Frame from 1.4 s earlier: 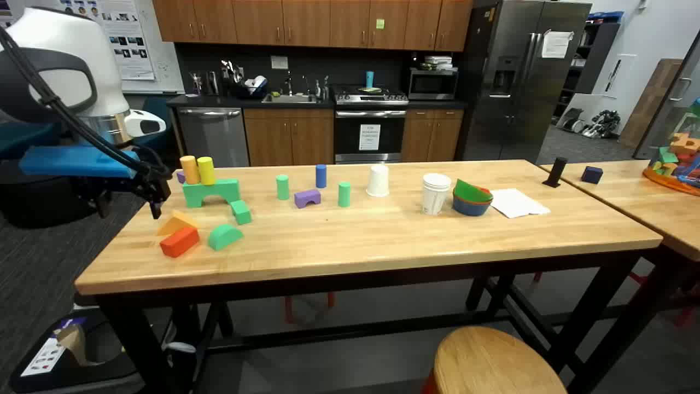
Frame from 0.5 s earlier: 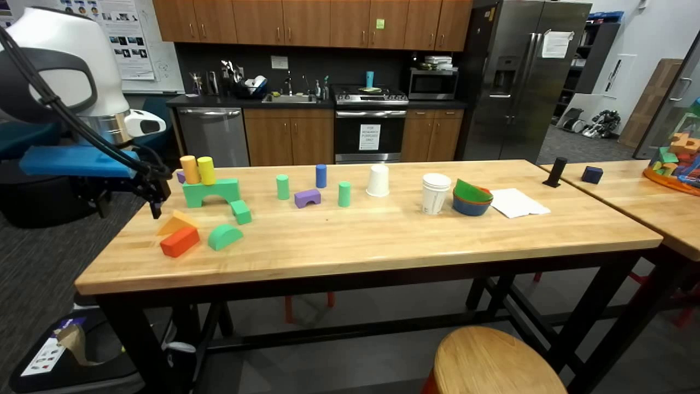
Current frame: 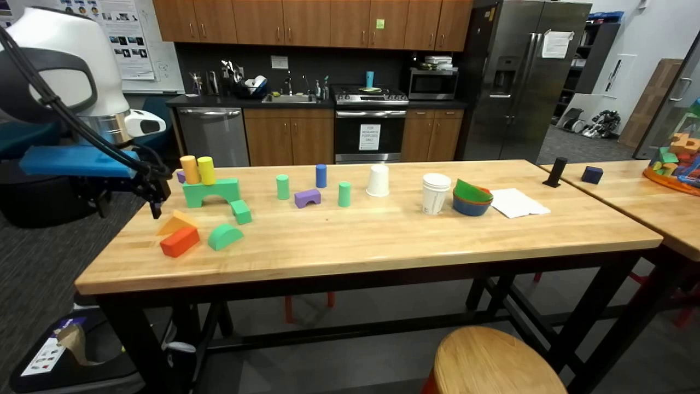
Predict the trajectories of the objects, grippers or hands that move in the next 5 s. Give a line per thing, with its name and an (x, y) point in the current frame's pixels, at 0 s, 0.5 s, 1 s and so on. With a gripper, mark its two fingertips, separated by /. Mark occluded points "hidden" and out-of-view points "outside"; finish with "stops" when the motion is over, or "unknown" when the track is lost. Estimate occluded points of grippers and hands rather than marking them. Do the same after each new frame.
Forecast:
gripper: (159, 219)/(112, 219) (172, 220)/(126, 221) (212, 213)/(170, 223) (236, 193)/(199, 203) (242, 190)/(206, 199) (243, 190)/(207, 199) (263, 199)/(230, 210) (276, 176)/(249, 190) (281, 179)/(256, 192) (279, 179)/(255, 192) (281, 165)/(257, 178)

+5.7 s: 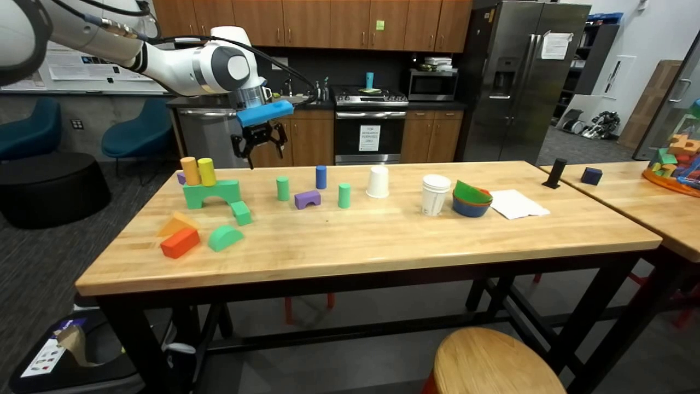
gripper: (279, 159)/(253, 169) (281, 161)/(254, 171) (286, 164)/(261, 175) (290, 161)/(267, 173) (300, 165)/(276, 174) (300, 165)/(274, 174) (292, 172)/(266, 179) (287, 170)/(260, 174) (286, 169)/(259, 173) (289, 168)/(262, 173) (291, 163)/(269, 173)

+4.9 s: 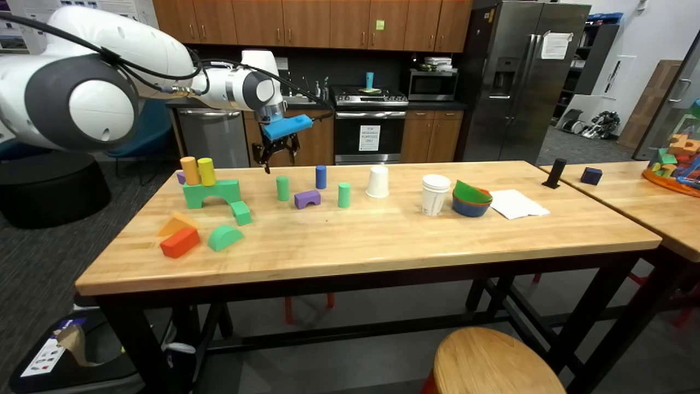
gripper: (291, 163)/(269, 173) (291, 165)/(269, 174) (289, 166)/(268, 177) (278, 165)/(265, 177) (275, 165)/(267, 177) (275, 166)/(267, 179) (280, 170)/(275, 183) (283, 177)/(279, 188) stops

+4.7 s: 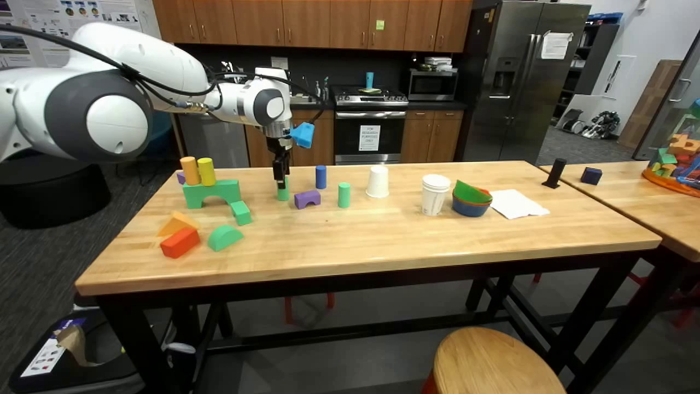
green cylinder block: (282, 187) (282, 187) (283, 186) (288, 173) (293, 159) (299, 146) (309, 141) (289, 143) (278, 146) stops
gripper: (286, 175)/(282, 188) (287, 178)/(284, 189) (287, 182)/(285, 188) (286, 181)/(285, 187) (286, 164)/(284, 170) (302, 141)/(300, 149) (318, 137)/(316, 145) (289, 138)/(290, 145) (278, 143)/(279, 149) (278, 138)/(278, 145) (273, 132)/(274, 139)

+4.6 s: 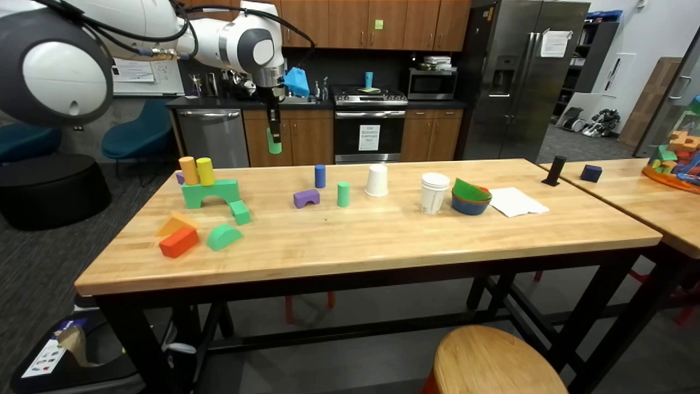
green cylinder block: (275, 140) (275, 146) (276, 152) (277, 158) (277, 161) (278, 164) (276, 162) (268, 139) (265, 134) (262, 131) (257, 142)
gripper: (277, 136)/(277, 143) (273, 132)/(274, 139) (273, 141)/(274, 147) (279, 154)/(280, 158) (277, 152)/(279, 157) (280, 160)/(282, 164) (278, 157)/(280, 162) (271, 137)/(274, 142) (263, 121)/(266, 127) (263, 124)/(266, 130) (258, 138)/(261, 142)

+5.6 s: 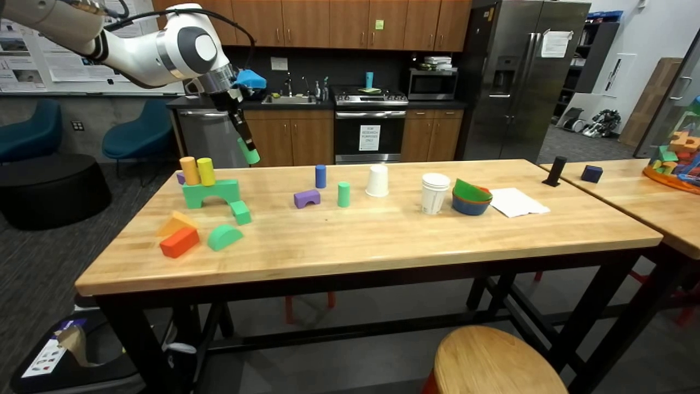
green cylinder block: (249, 151) (240, 158) (238, 161) (236, 165) (232, 168) (228, 169) (223, 171) (222, 173) (219, 174) (216, 173) (213, 172)
gripper: (250, 145)/(253, 150) (242, 153)/(243, 158) (240, 155)/(241, 161) (240, 159)/(241, 164) (234, 163)/(234, 169) (233, 163)/(233, 169) (227, 164)/(227, 170) (226, 168)/(226, 173) (222, 169)/(223, 174) (215, 170)/(217, 174) (216, 167)/(218, 172)

